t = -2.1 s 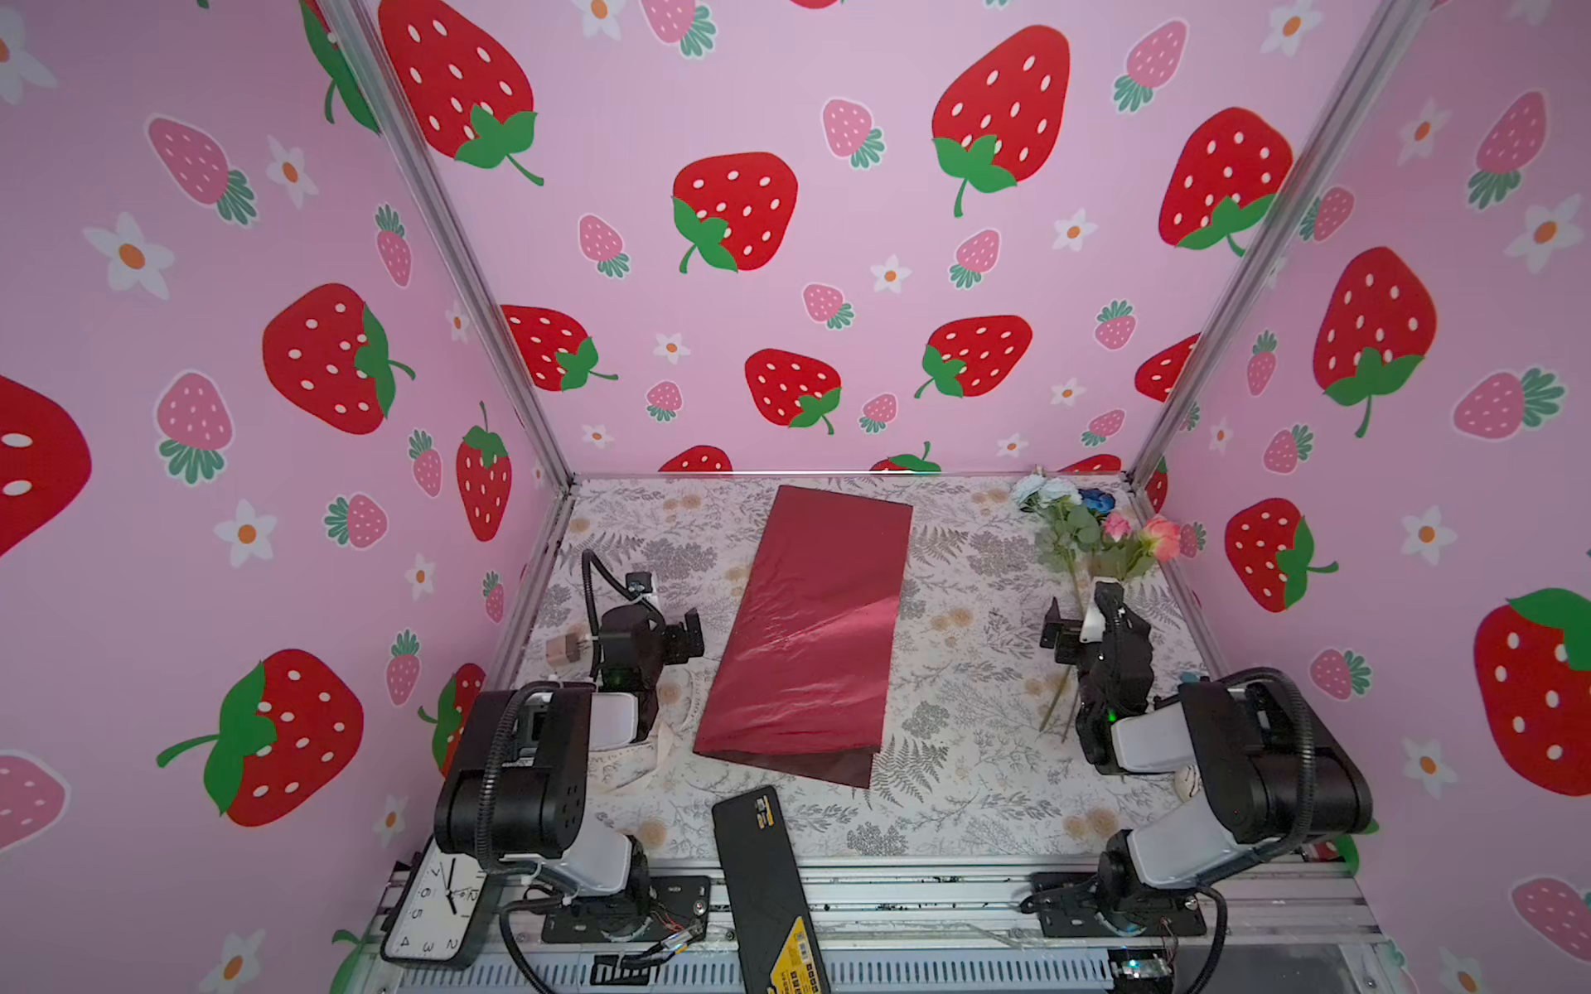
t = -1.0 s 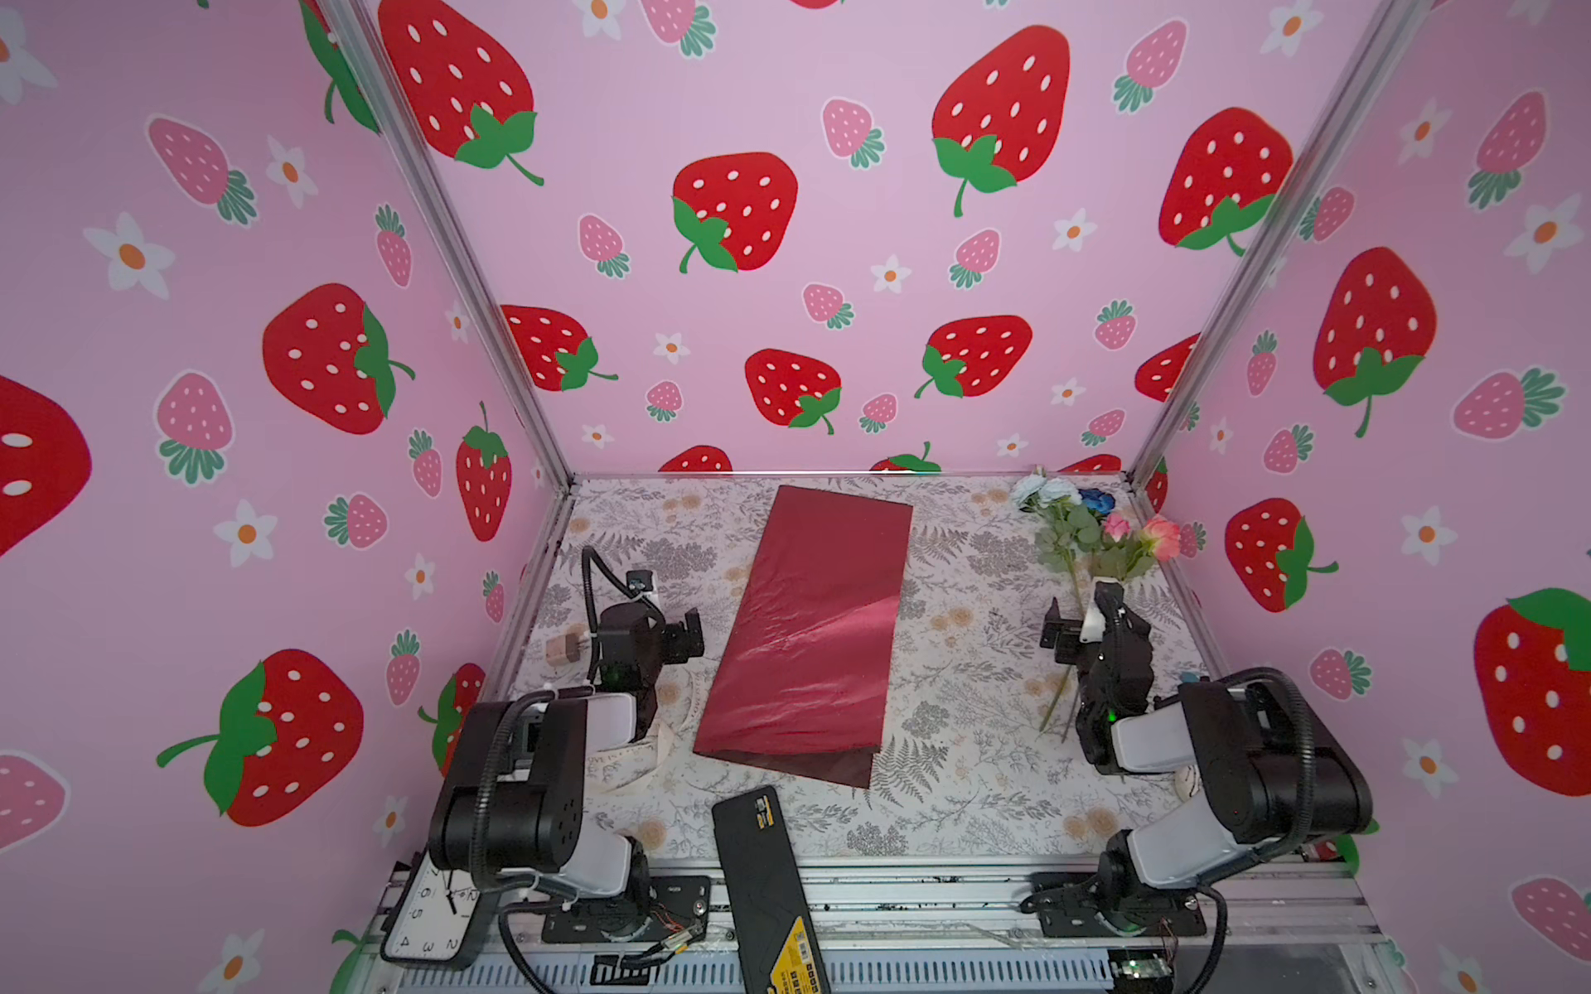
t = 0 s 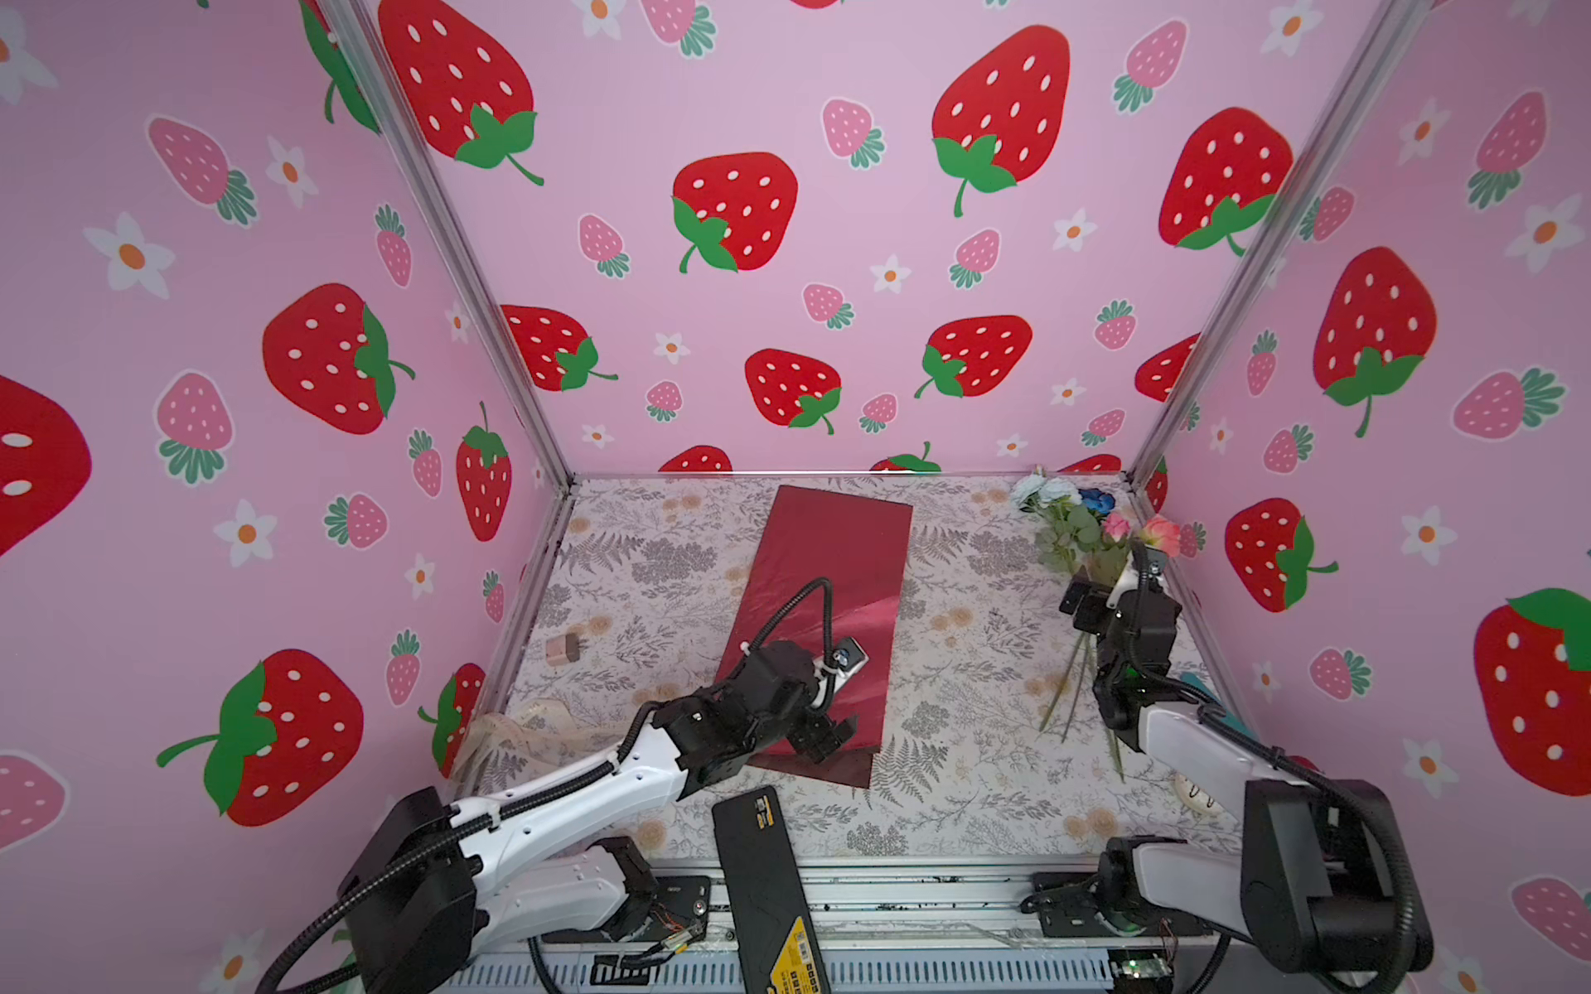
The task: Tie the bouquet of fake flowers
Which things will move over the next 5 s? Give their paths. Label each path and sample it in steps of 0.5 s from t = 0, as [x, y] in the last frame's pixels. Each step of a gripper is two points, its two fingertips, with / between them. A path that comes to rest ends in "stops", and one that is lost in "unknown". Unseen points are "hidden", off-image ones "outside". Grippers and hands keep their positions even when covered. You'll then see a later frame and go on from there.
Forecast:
dark red wrapping paper: [808, 631] [808, 631] [817, 629] [853, 622] [854, 624] [855, 625] [850, 621] [845, 614] [871, 621] [894, 621] [891, 620]
left gripper: [850, 733]/[838, 721] [868, 781]/[869, 758] [880, 762]/[884, 746] [919, 709]/[919, 699] [866, 698]/[864, 688] [812, 688]/[810, 678] [763, 671]/[761, 661] [726, 651]/[723, 641] [735, 635]/[732, 625] [740, 616]/[738, 606] [735, 601]/[733, 591]
right gripper: [1062, 609]/[1076, 577] [1056, 630]/[1070, 598] [1042, 636]/[1057, 604] [1033, 638]/[1045, 607] [981, 648]/[988, 620] [928, 657]/[930, 633] [914, 664]/[914, 642] [930, 671]/[932, 651] [959, 698]/[961, 678] [977, 721]/[981, 700] [992, 722]/[997, 698]

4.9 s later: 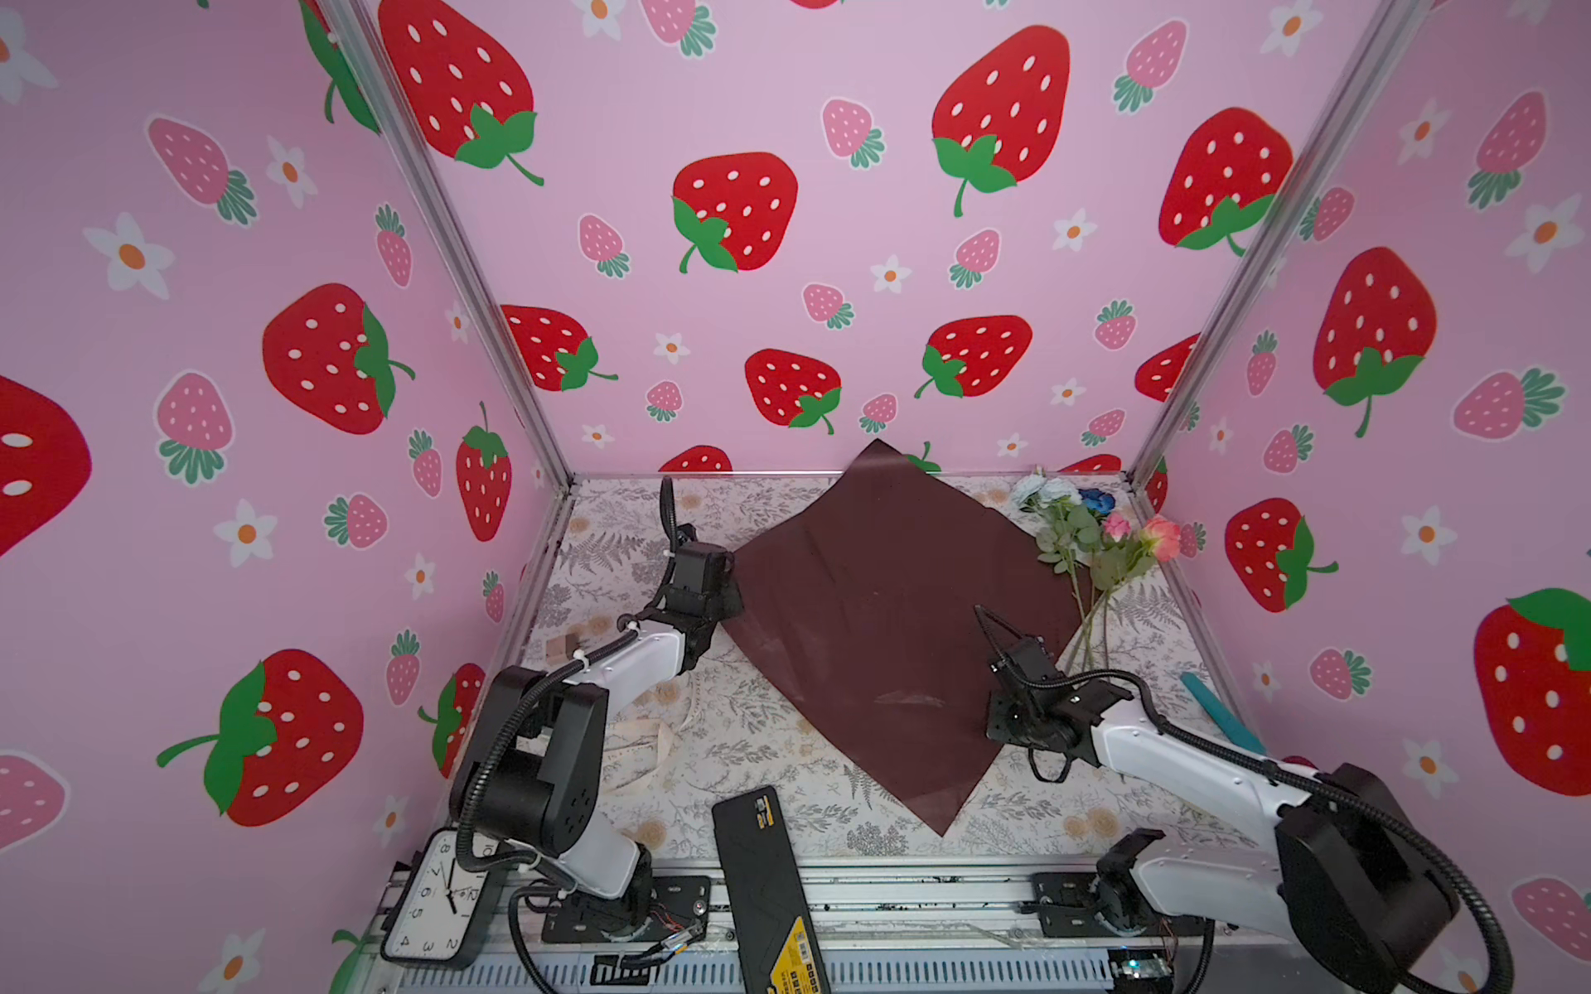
left gripper: [738, 604]/[736, 594] [722, 587]/[719, 577] [723, 584]/[720, 574] [721, 592]/[719, 582] [717, 604]/[714, 594] [709, 615]/[707, 605] [709, 616]/[702, 596] [700, 589]/[685, 559] stops
right gripper: [989, 731]/[994, 708] [1000, 689]/[1009, 659] [974, 643]/[978, 610] [965, 654]/[968, 628] [967, 680]/[970, 655] [956, 663]/[959, 636] [1027, 624]/[1036, 592] [1076, 640]/[1084, 608] [1081, 644]/[1089, 614] [1079, 646]/[1086, 624] [1079, 644]/[1084, 631]

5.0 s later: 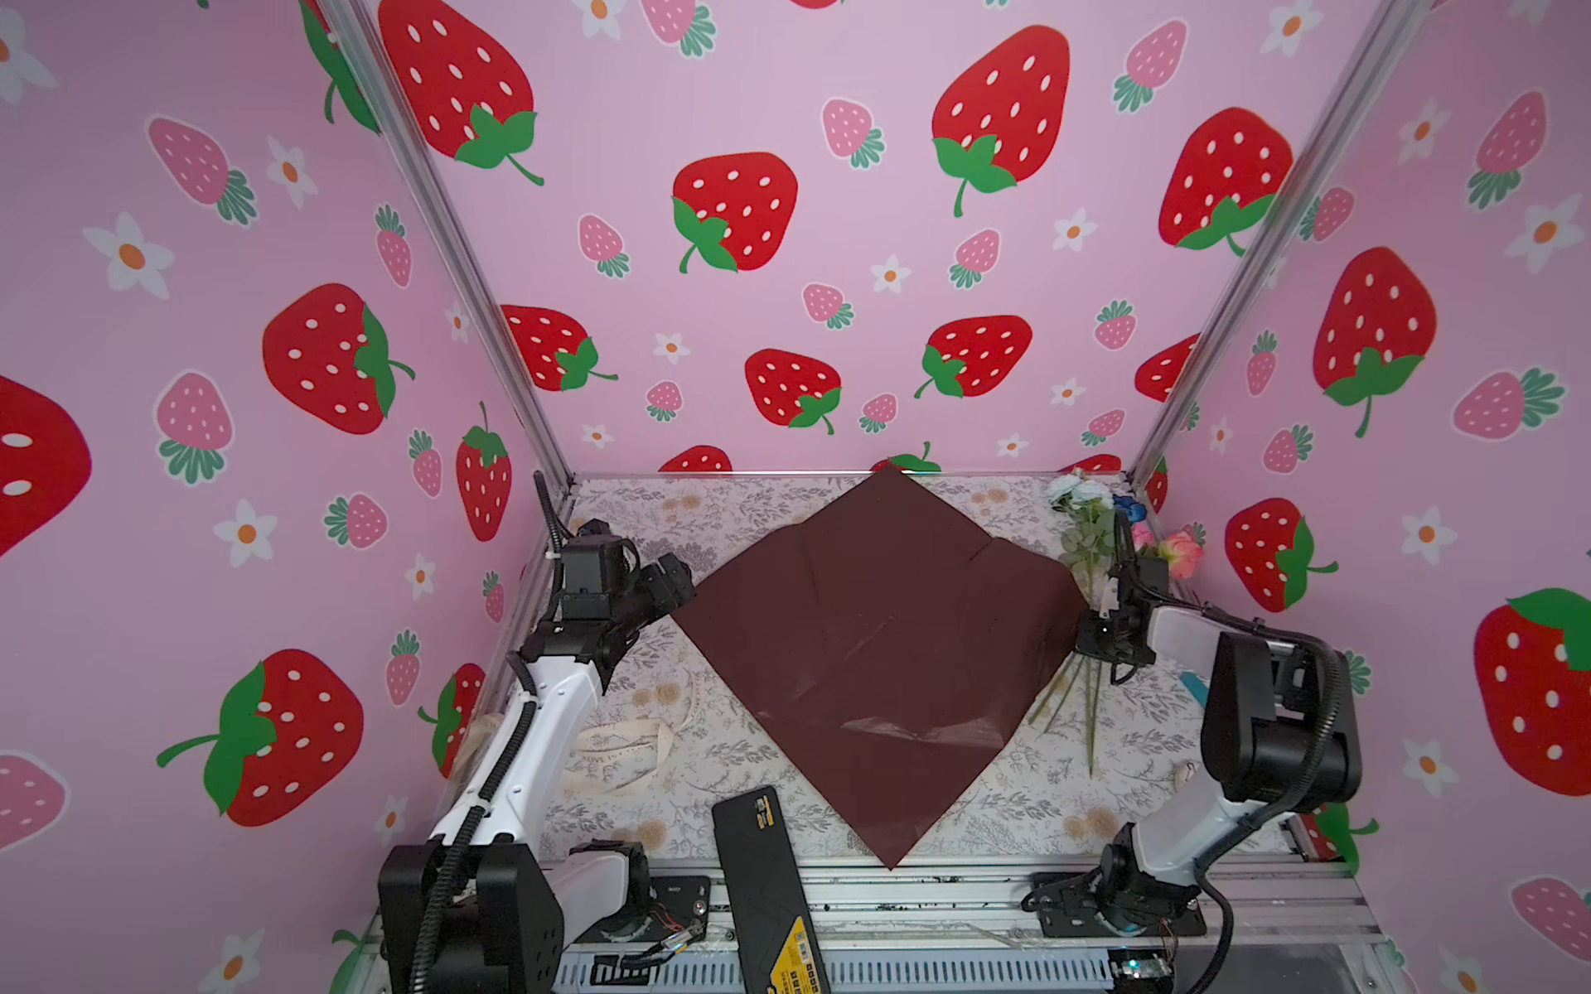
white fake flower: [1089, 581] [1087, 557] [1024, 531] [911, 512] [881, 524] [871, 557] stops
left gripper: [691, 594]/[676, 557] [696, 597]/[681, 562] [703, 606]/[687, 573] [711, 619]/[694, 589] [711, 619]/[694, 589] [711, 619]/[694, 589] [711, 621]/[694, 591] [717, 665]/[698, 639] [760, 702]/[738, 679] [772, 717]/[752, 696] [768, 727]/[757, 713]
right gripper: [1079, 644]/[1084, 631] [1079, 616]/[1082, 604] [1022, 600]/[1025, 587] [918, 596]/[920, 584] [882, 596]/[885, 584] [869, 598]/[872, 586] [909, 577]/[914, 549] [983, 617]/[988, 585] [926, 680]/[927, 646] [871, 705]/[871, 673] [851, 711]/[851, 683]

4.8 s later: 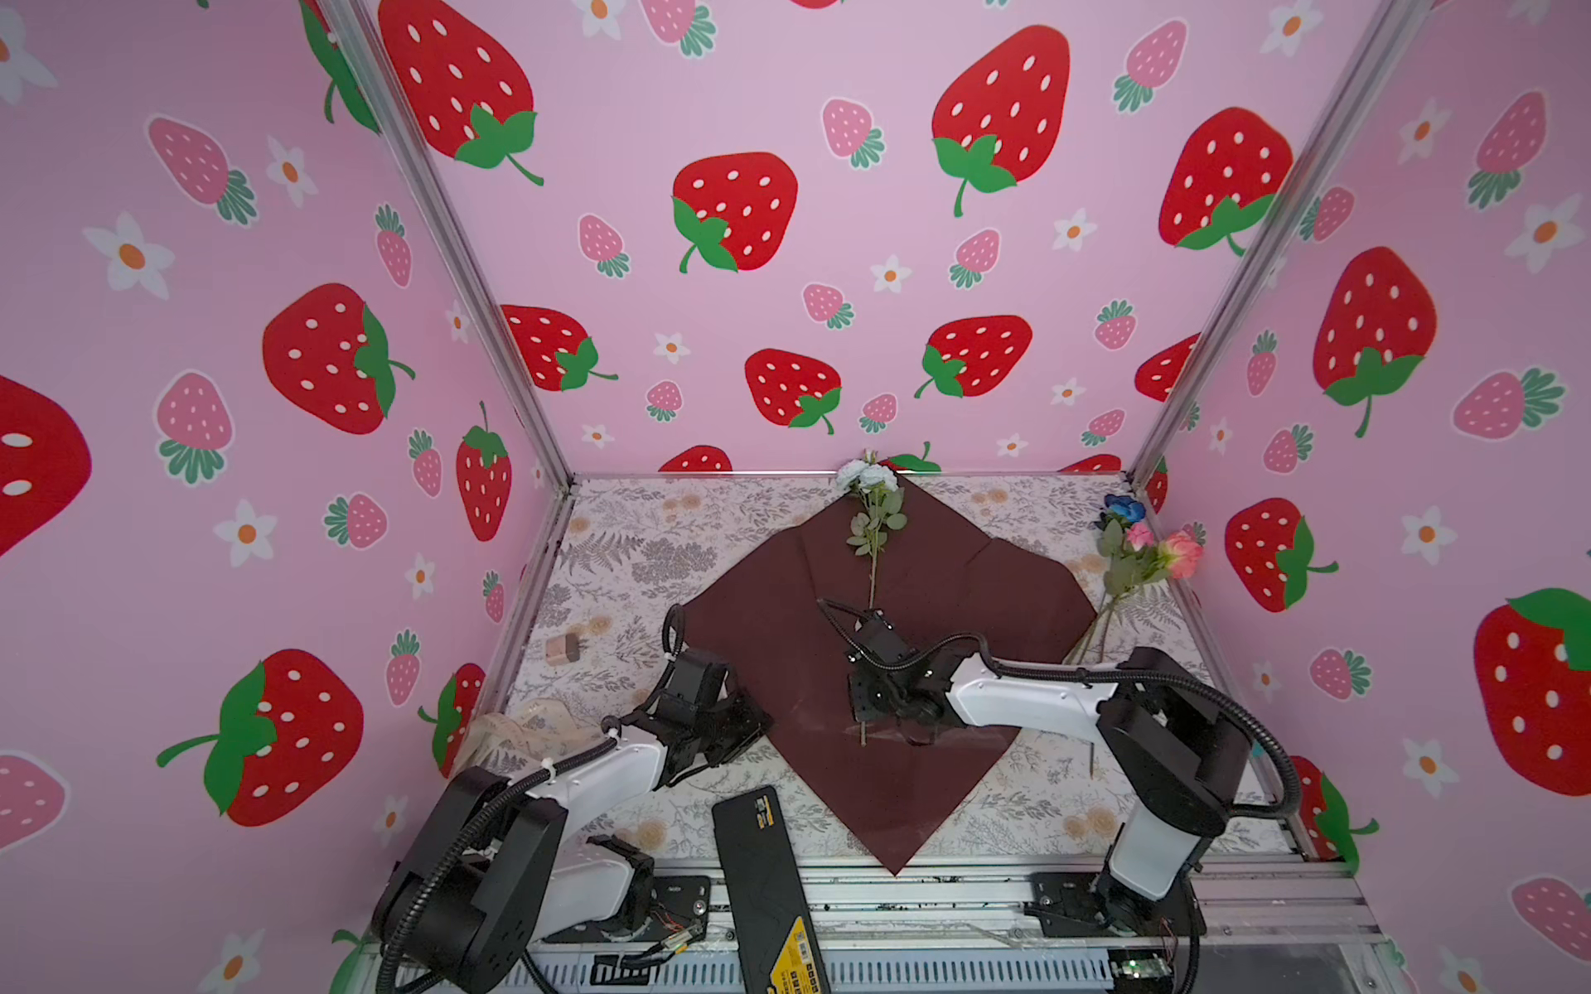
white fake flower: [870, 564] [867, 570] [862, 573] [848, 571] stops
left gripper: [771, 723]/[756, 706] [765, 732]/[757, 722] [760, 740]/[753, 730] [758, 743]/[751, 733] [758, 744]/[751, 733] [762, 733]/[754, 719] [780, 673]/[771, 647] [816, 594]/[806, 567] [854, 533]/[844, 514] stops
right gripper: [853, 711]/[853, 681] [849, 710]/[849, 686] [845, 705]/[845, 686] [842, 695]/[842, 678] [841, 681]/[841, 665] [859, 665]/[861, 646] [930, 636]/[938, 609] [989, 623]/[1001, 589] [1014, 630]/[1027, 596] stops

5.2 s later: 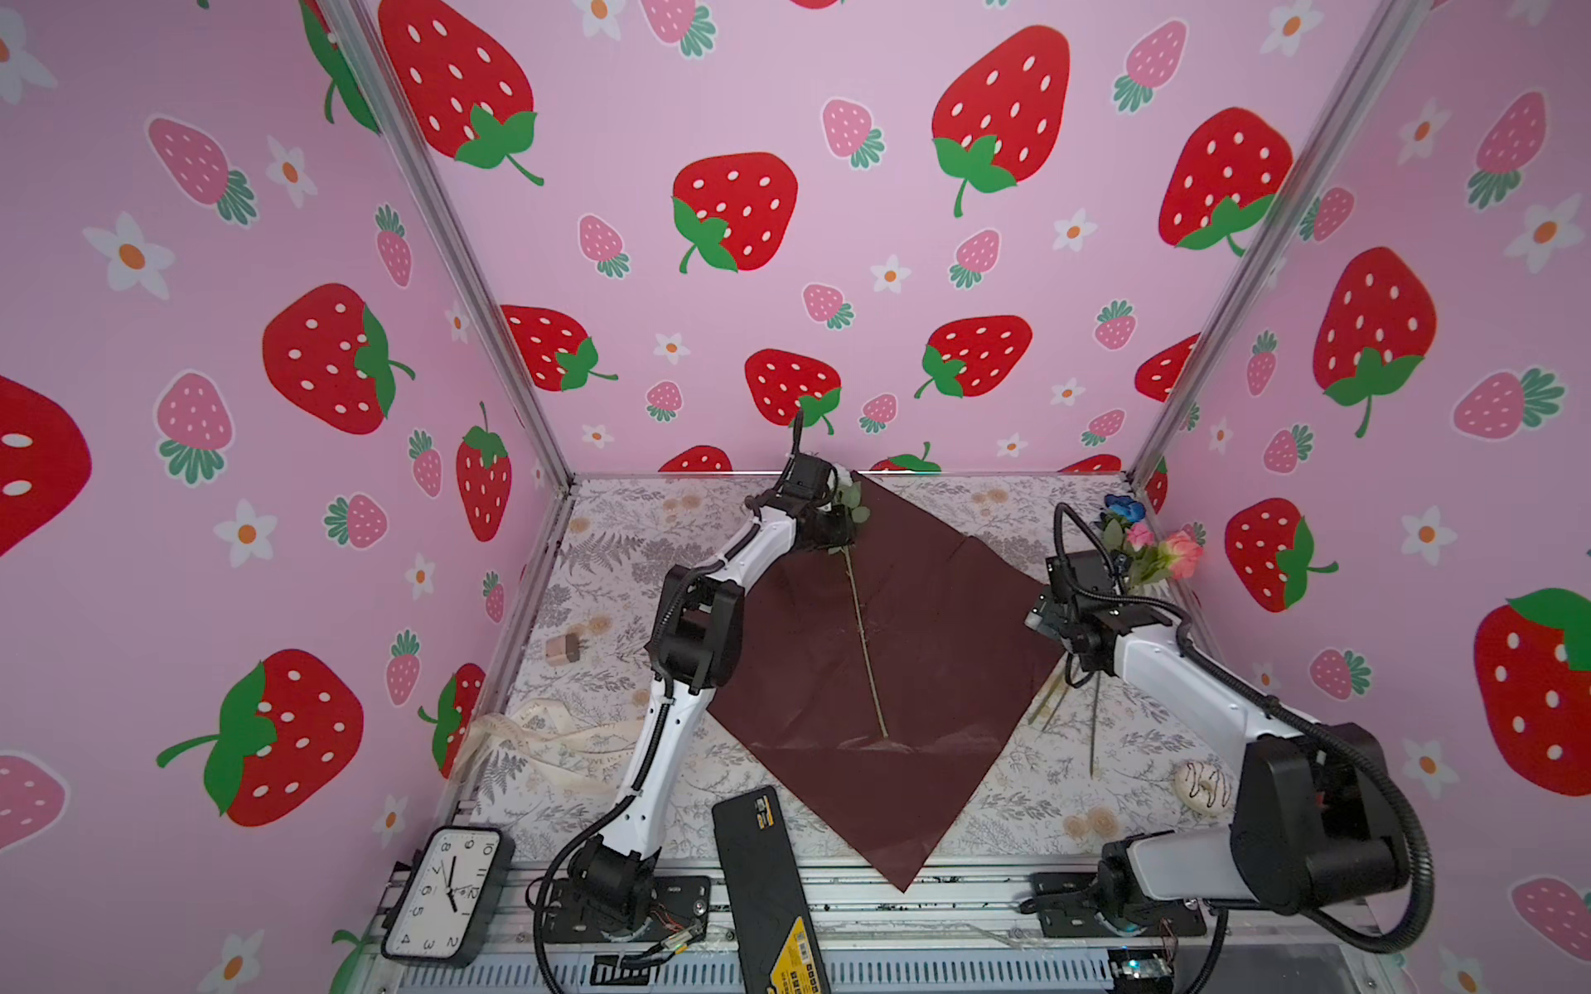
small pink fake rose: [1111, 621] [1111, 621] [1111, 621] [1111, 621] [1111, 621] [1111, 615] [1122, 583] [1042, 567] [941, 554] [879, 550] [875, 558]
left gripper: [853, 534]/[845, 519] [833, 527]/[828, 499] [782, 620]/[777, 587] [755, 656]/[750, 618] [753, 654]/[746, 616] [752, 655]/[745, 617] [749, 660]/[739, 623] stops
right gripper: [1029, 629]/[1042, 599] [1059, 609]/[1074, 579] [1105, 586]/[1120, 558] [1099, 599]/[1114, 570] [1092, 619]/[1103, 596] [1095, 614]/[1103, 599] [1102, 589]/[1110, 574] [1026, 572]/[1032, 557] [929, 556]/[932, 543] [892, 547]/[896, 532] [948, 549]/[956, 527]

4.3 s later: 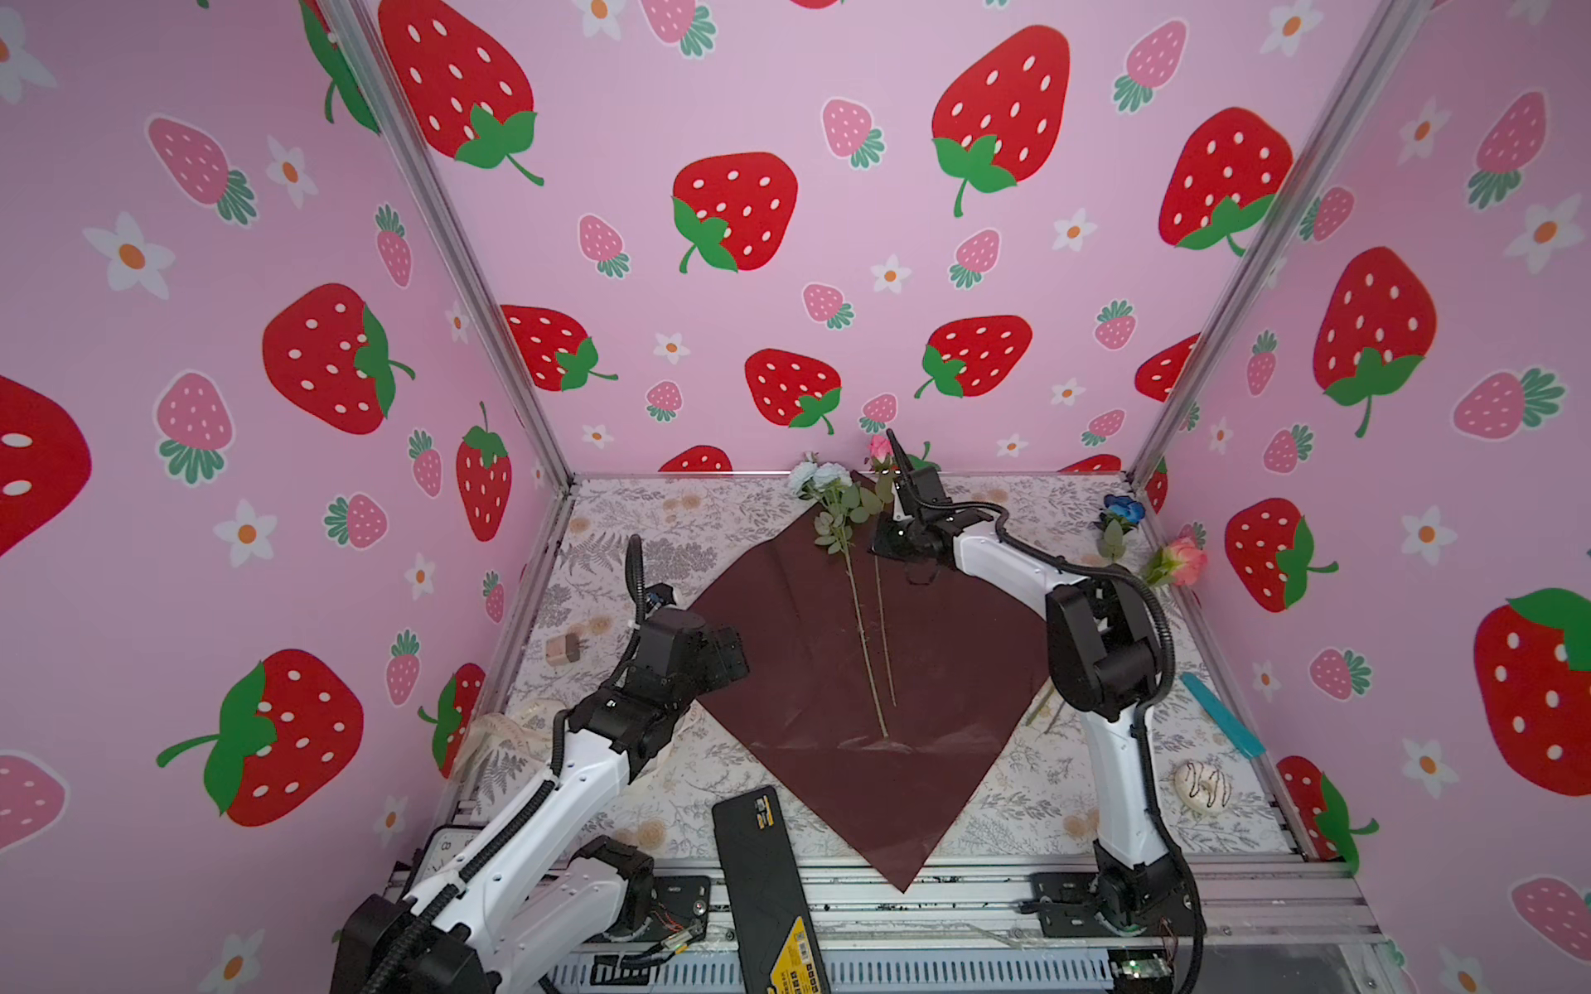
blue fake rose: [1101, 596] [1101, 596] [1101, 596] [1101, 596] [1101, 596] [1101, 596] [1101, 596] [1095, 592] [1053, 562] [996, 554] [937, 556]
right gripper: [870, 547]/[873, 534] [926, 548]/[932, 529] [981, 550]/[992, 524] [1037, 552]/[1051, 519] [1060, 565]/[1074, 535] [1083, 578]/[1097, 550] [1095, 585]/[1108, 561] [1090, 578]/[1098, 564] [1050, 556]/[1055, 544] [991, 550]/[996, 536] [929, 551]/[933, 535]

